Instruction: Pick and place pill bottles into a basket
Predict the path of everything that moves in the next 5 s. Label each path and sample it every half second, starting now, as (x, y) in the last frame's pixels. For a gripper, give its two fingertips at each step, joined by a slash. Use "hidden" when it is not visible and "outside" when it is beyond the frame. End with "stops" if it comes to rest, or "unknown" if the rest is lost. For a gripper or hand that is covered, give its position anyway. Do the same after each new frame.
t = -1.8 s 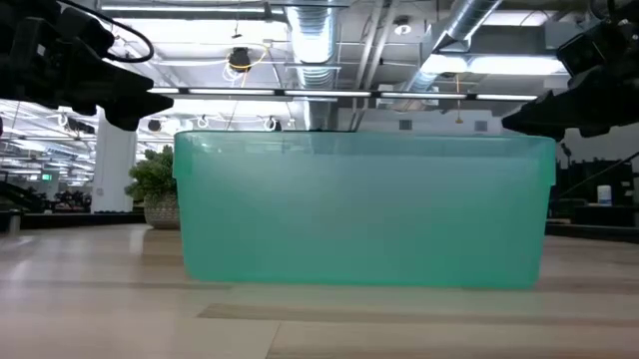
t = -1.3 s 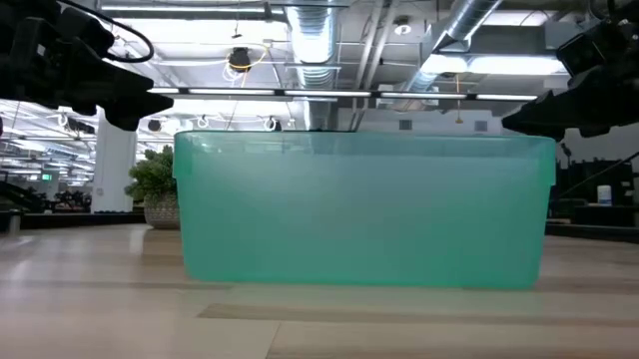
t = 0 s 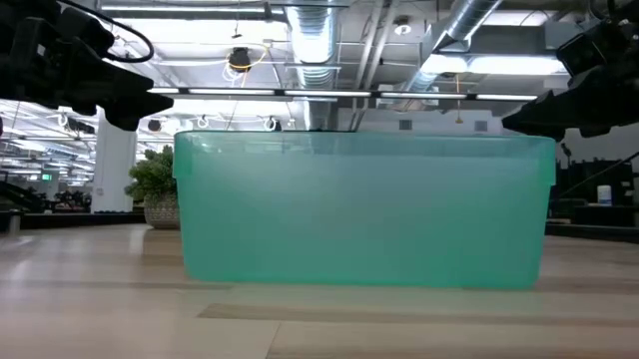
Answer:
orange pill bottle: hidden hidden hidden hidden hidden hidden hidden hidden hidden (420, 141) (410, 124)
robot's right gripper: (517, 120)/(503, 125) (516, 118)/(503, 125) (503, 115)/(494, 121) (492, 174)/(493, 176) (489, 194)/(493, 195) (472, 216)/(482, 212) (436, 229)/(447, 221) (419, 221)/(432, 215) (422, 222)/(428, 218) (414, 179)/(420, 177) (402, 93)/(403, 101)

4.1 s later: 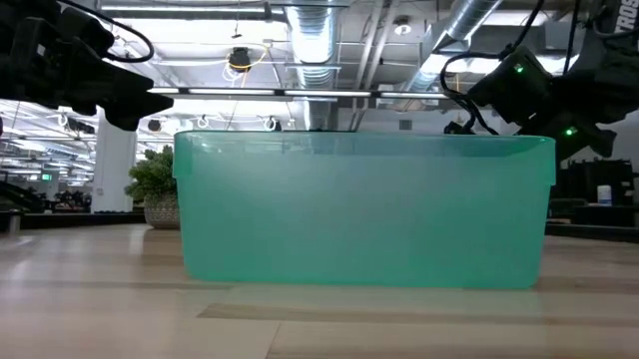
translucent green plastic bin: (363, 209) (363, 209) (363, 209) (367, 209) (374, 208) (380, 206) (380, 206) (380, 206) (380, 206) (378, 205) (375, 204)
orange pill bottle: hidden (420, 141) (406, 119) hidden hidden hidden hidden (323, 147) (324, 182) (317, 200) (304, 211)
robot's right gripper: (422, 221)/(428, 217) (411, 161)/(417, 161) (398, 90)/(398, 99) (379, 156)/(381, 160) (366, 194)/(366, 195) (343, 176)/(343, 175) (317, 154)/(317, 157) (313, 151)/(314, 155) (316, 154)/(316, 159) (311, 174)/(311, 177) (272, 185)/(277, 186)

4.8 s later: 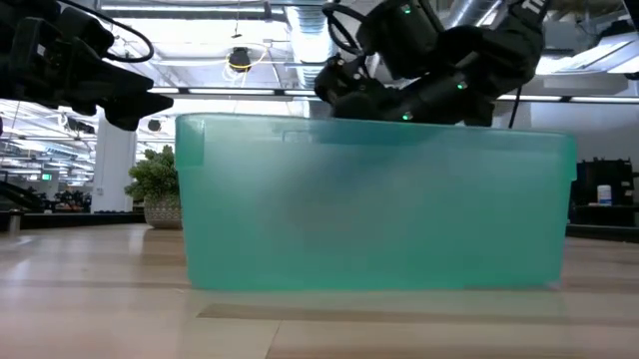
orange pill bottle: (307, 209) (300, 213) (294, 216) stops
robot's right gripper: (281, 189)/(284, 190) (269, 179)/(274, 181) (271, 183)/(276, 184) (285, 143)/(290, 144) (372, 148)/(367, 150) (501, 73)/(470, 99) outside outside outside outside outside

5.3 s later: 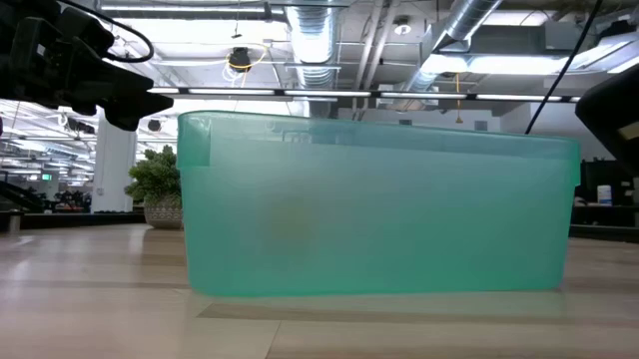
orange pill bottle: hidden hidden hidden (375, 92) (330, 159) (328, 199) (327, 211) stops
robot's right gripper: outside outside outside/(482, 7) (368, 81)/(359, 89) (325, 154)/(323, 157) (319, 167)/(320, 170) (318, 165)/(319, 172) (327, 97)/(333, 105) (351, 114)/(362, 119) (374, 147)/(383, 154) (364, 181)/(368, 184)

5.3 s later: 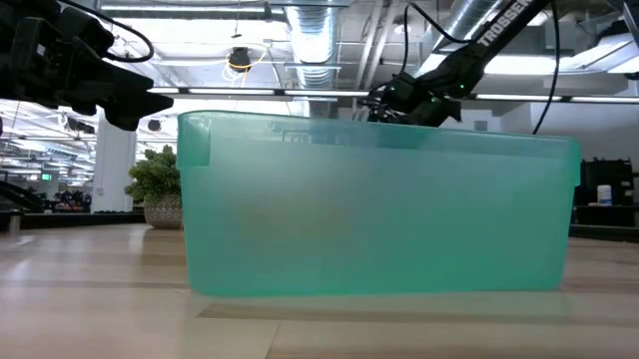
robot's right gripper: (361, 180)/(362, 183) (359, 175)/(360, 177) (347, 183)/(350, 184) (331, 197)/(333, 198) (328, 190)/(330, 191) (326, 189)/(328, 190) (325, 188)/(328, 188) (325, 190)/(326, 191) (323, 185)/(325, 187) (299, 144)/(303, 150) (298, 153)/(305, 160)

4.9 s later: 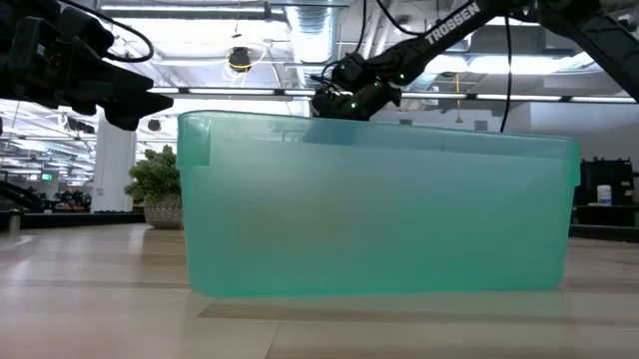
robot's right gripper: (298, 147)/(305, 154) (306, 163)/(313, 170) (350, 139)/(356, 149) (346, 175)/(354, 180) (339, 176)/(348, 181) (336, 166)/(344, 171) (326, 184)/(335, 188) (326, 176)/(333, 180) (330, 167)/(334, 169) (327, 158)/(333, 162) (314, 158)/(320, 162)

